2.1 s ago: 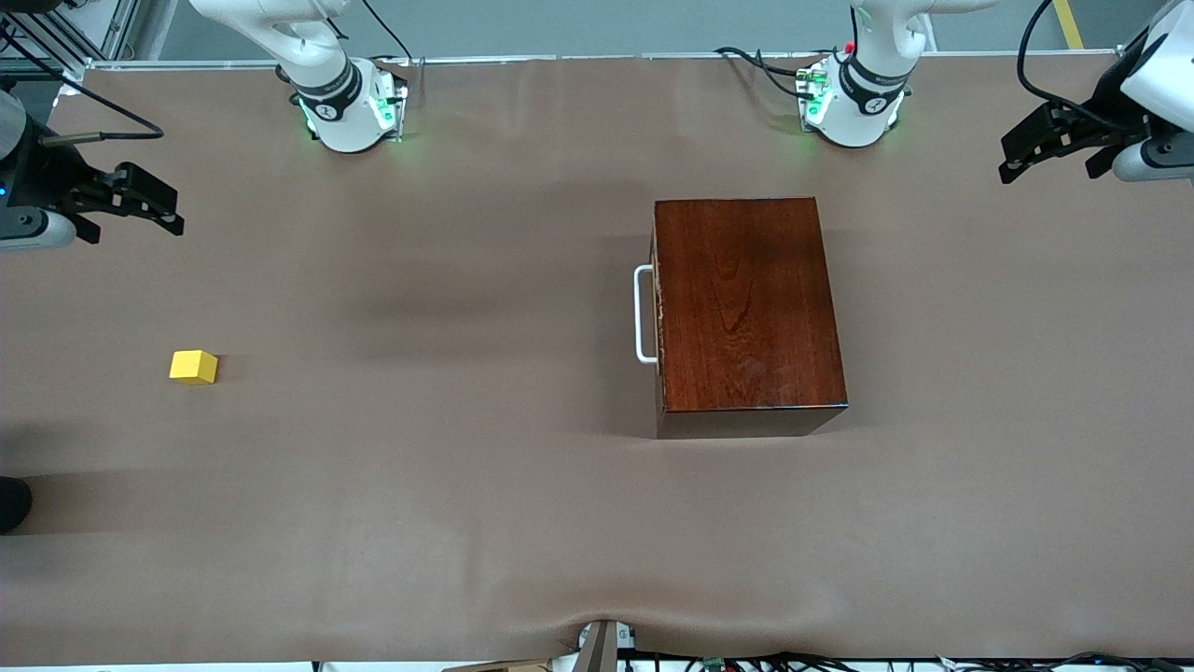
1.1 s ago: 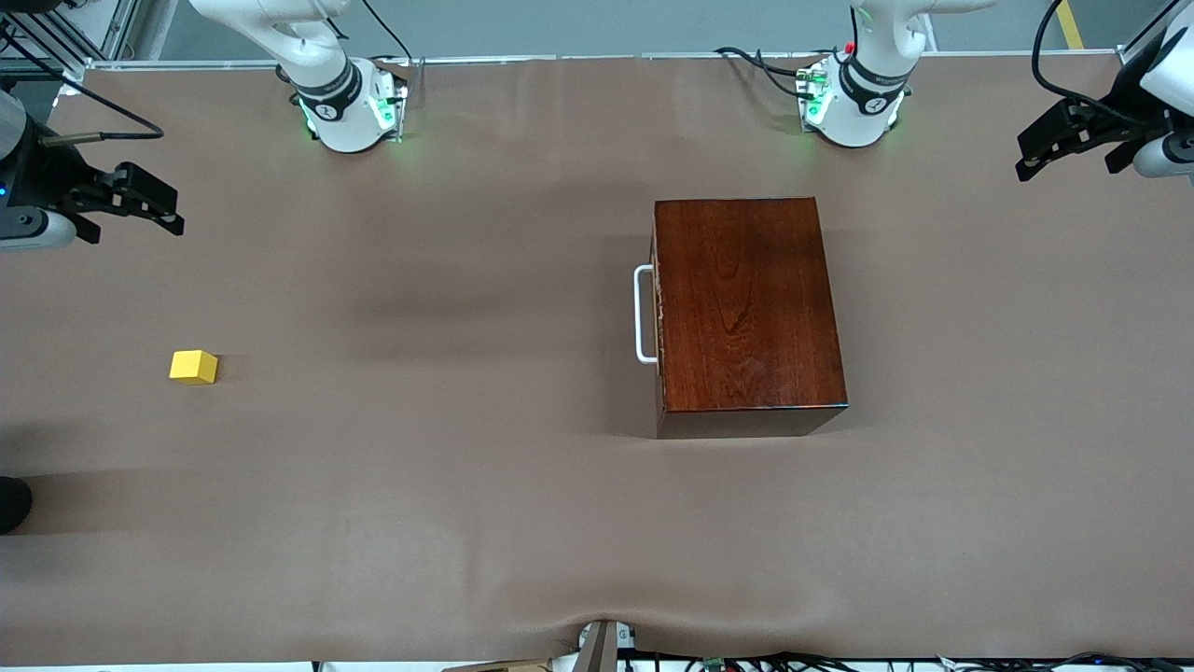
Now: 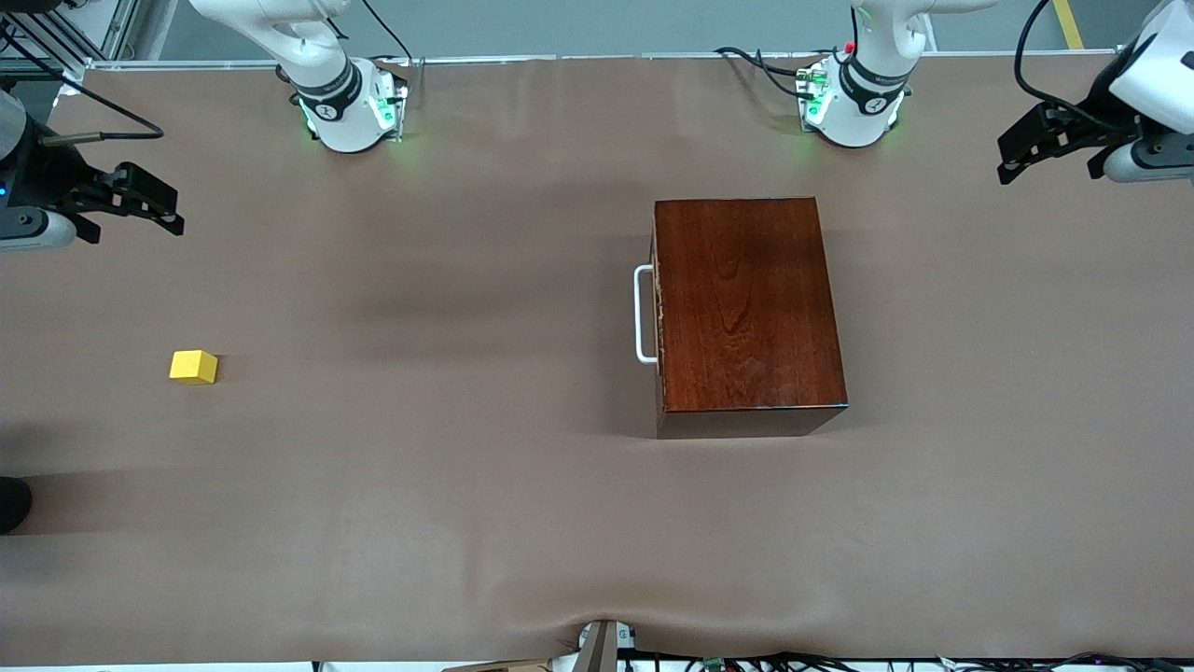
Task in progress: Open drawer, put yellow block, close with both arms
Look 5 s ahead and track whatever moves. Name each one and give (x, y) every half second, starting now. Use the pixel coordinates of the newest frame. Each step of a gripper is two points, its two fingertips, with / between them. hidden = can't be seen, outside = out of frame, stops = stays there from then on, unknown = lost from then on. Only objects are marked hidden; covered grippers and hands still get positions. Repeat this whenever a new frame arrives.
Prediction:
robot's left gripper: (1004, 178)/(1087, 173) (936, 198)/(1017, 190) (808, 238)/(882, 224) (691, 267)/(760, 252) (613, 279)/(676, 261) (575, 296)/(630, 279) (575, 305)/(627, 289) (576, 303)/(628, 296) (581, 304)/(631, 298) (588, 304)/(638, 296) (592, 307)/(640, 298)
robot's right gripper: (101, 236)/(179, 228) (101, 236)/(179, 228) (96, 236)/(175, 228) (99, 242)/(178, 233) (134, 270)/(208, 261) (123, 255)/(196, 247) (118, 251)/(191, 245) (126, 251)/(198, 245) (139, 268)/(207, 264) (158, 279)/(222, 276) (143, 280)/(203, 283)

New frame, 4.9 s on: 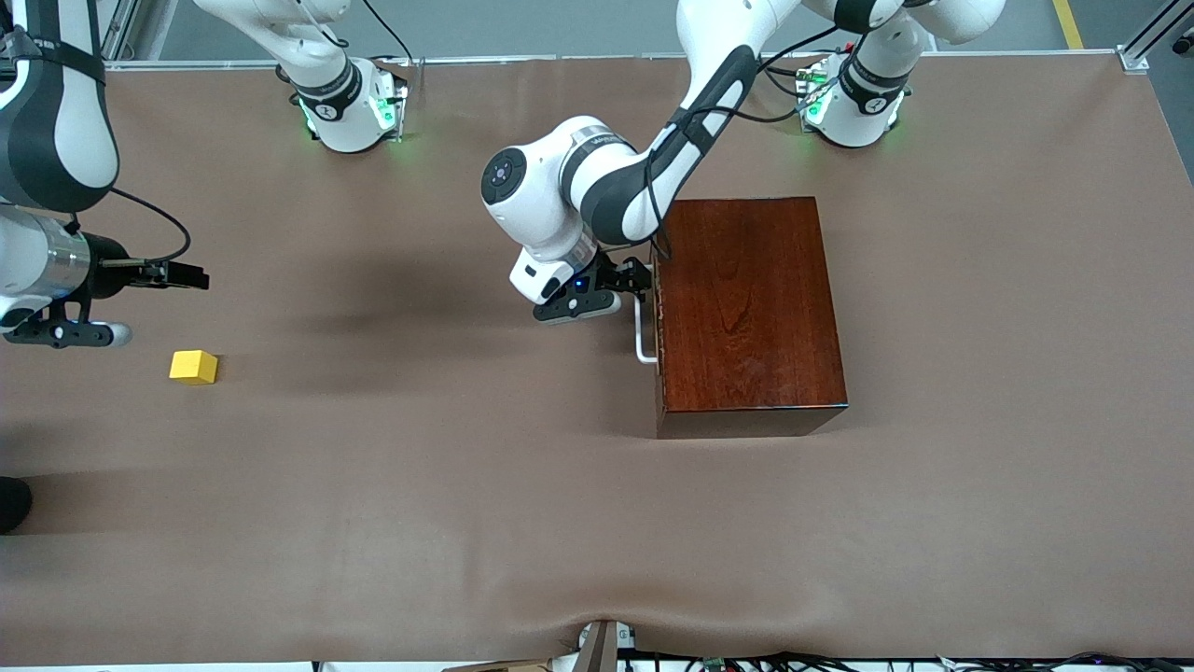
wooden drawer with white handle: (729, 317) (729, 317) (725, 317) (714, 317) (703, 317) (688, 319) (677, 319) (668, 319) (658, 319) (649, 319) (647, 319)
robot's left gripper: (592, 307)/(640, 297) (592, 309)/(640, 300) (587, 312)/(636, 303) (573, 313)/(623, 304) (563, 312)/(613, 302) (545, 312)/(595, 303) (541, 314)/(591, 303) (531, 317)/(582, 307) (522, 317)/(573, 307) (500, 315)/(553, 307) (528, 317)/(586, 303)
robot's right gripper: (144, 279)/(204, 281) (147, 286)/(204, 290) (147, 297)/(203, 302) (139, 303)/(193, 308) (146, 314)/(199, 318) (138, 325)/(189, 326) (130, 343)/(180, 341) (136, 351)/(186, 347) (141, 359)/(190, 355) (152, 365)/(197, 361) (165, 367)/(205, 363)

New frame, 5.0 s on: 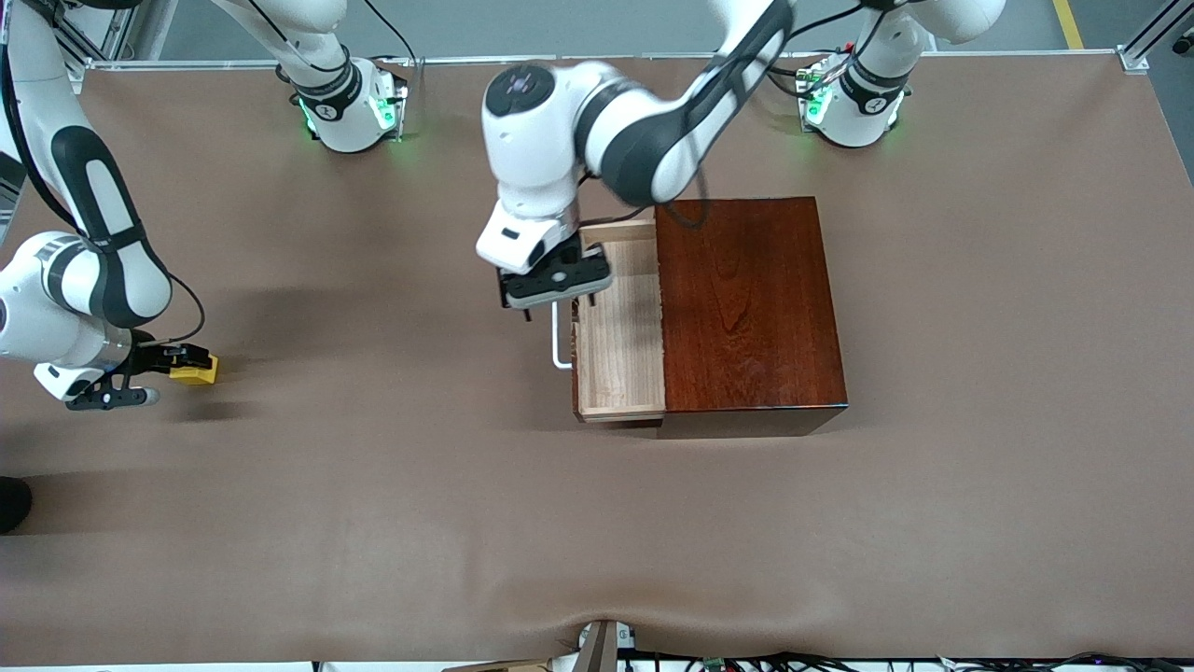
yellow block: (194, 368) (194, 368) (208, 355) (228, 340) (260, 329) (301, 323) (348, 316) (392, 307) (452, 298) (516, 293) (560, 293)
robot's left gripper: (528, 317)/(586, 303) (670, 336)/(738, 312) (785, 339)/(860, 321) (909, 326)/(989, 316) (985, 284)/(1067, 274) (1021, 259)/(1103, 251) (1023, 247)/(1106, 239) (1015, 236)/(1097, 230) (1015, 228)/(1098, 222) stops
robot's right gripper: (165, 367)/(205, 363) (173, 367)/(201, 365) (179, 358)/(206, 355) (212, 337)/(240, 338) (236, 324)/(266, 329) (275, 317)/(305, 326) (331, 309)/(359, 325) (368, 301)/(392, 323) (431, 282)/(452, 309) (499, 281)/(516, 309) (545, 274)/(560, 302)

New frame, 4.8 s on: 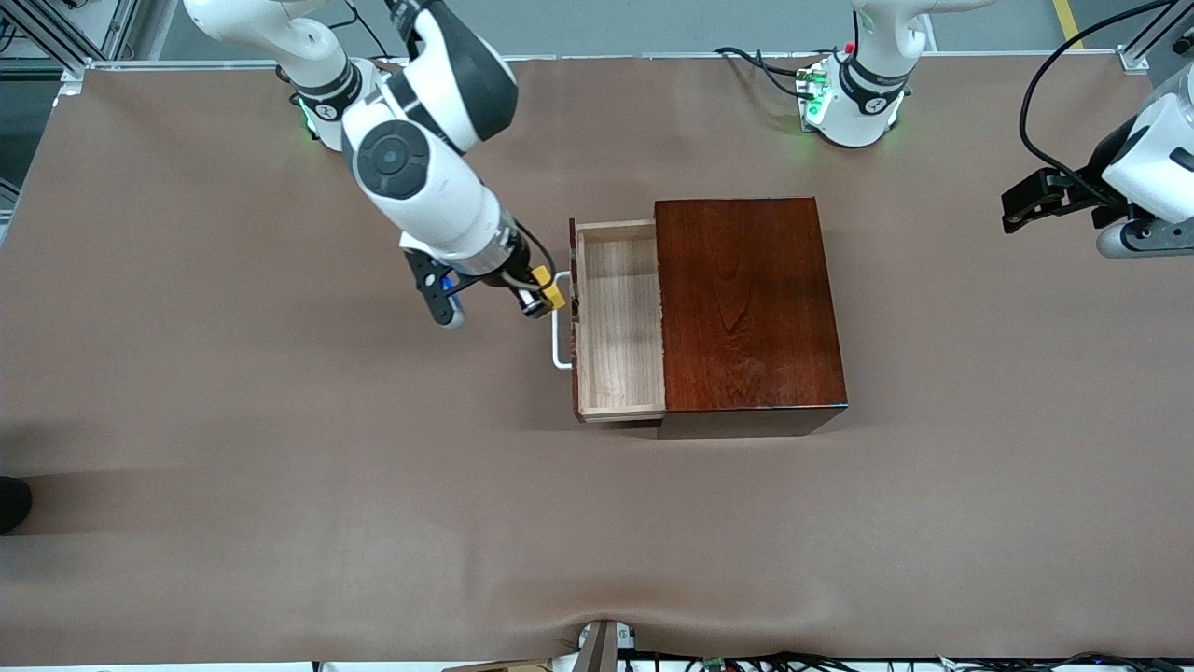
yellow block: (547, 291) (578, 295) (610, 298) (615, 308) stops
robot's left gripper: (1009, 227)/(1092, 222) (1010, 226)/(1093, 221) (1013, 226)/(1096, 221) (1013, 226)/(1096, 221) (1013, 226)/(1096, 221) (1013, 226)/(1096, 221) (1013, 226)/(1096, 221) (1010, 224)/(1094, 219) (1000, 224)/(1084, 219) (960, 221)/(1042, 213) (874, 233)/(951, 223)
robot's right gripper: (531, 278)/(546, 306) (569, 278)/(582, 307) (604, 284)/(617, 311) (603, 297)/(615, 323) (610, 296)/(621, 323) (604, 292)/(620, 334) (600, 288)/(618, 338) (575, 293)/(592, 348) (521, 295)/(536, 354) (459, 295)/(481, 354) (394, 296)/(417, 358)

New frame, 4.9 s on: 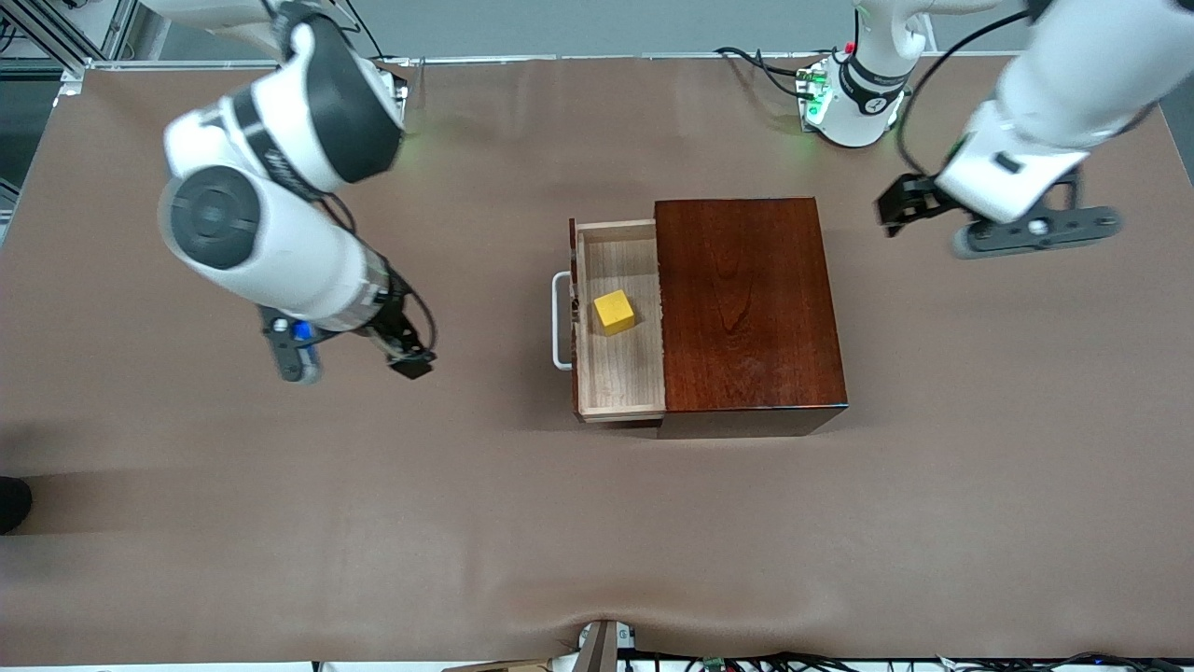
yellow block: (614, 312) (614, 312) (614, 312) (614, 312) (614, 312) (614, 312) (614, 312) (618, 311) (627, 311) (637, 310) (640, 309)
wooden drawer with white handle: (647, 319) (647, 319) (647, 319) (647, 319) (647, 319) (647, 319) (647, 319) (651, 319) (661, 319) (670, 319) (674, 319)
robot's left gripper: (892, 230)/(970, 221) (753, 250)/(823, 234) (633, 271)/(691, 245) (538, 302)/(583, 268) (492, 308)/(526, 274) (493, 310)/(521, 276) (511, 312)/(539, 277) (520, 317)/(547, 282) (527, 318)/(555, 282) (544, 325)/(571, 286) (560, 328)/(585, 288)
robot's right gripper: (404, 296)/(428, 357) (329, 294)/(346, 361) (303, 286)/(319, 354) (247, 257)/(288, 310) (179, 247)/(241, 279) (120, 250)/(191, 259) (97, 237)/(174, 230) (68, 231)/(151, 212) (62, 225)/(147, 207) (54, 224)/(140, 206) (77, 222)/(158, 201)

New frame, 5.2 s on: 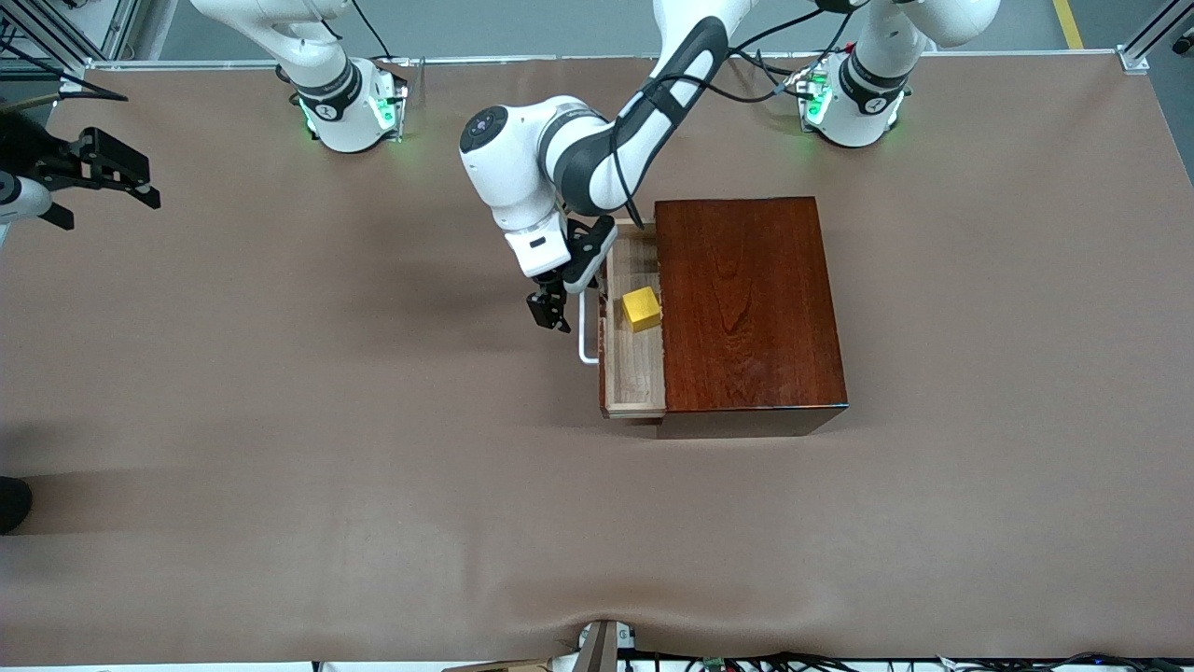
wooden drawer with white handle: (675, 319) (694, 318) (713, 317) (727, 317) stops
robot's left gripper: (566, 329)/(591, 289) (585, 339)/(612, 296) (601, 340)/(628, 296) (622, 342)/(649, 297) (617, 340)/(645, 296) (650, 346)/(691, 300) (793, 357)/(847, 316) (948, 305)/(1017, 280) (1015, 255)/(1092, 247) (989, 207)/(1070, 203) (996, 165)/(1080, 161)

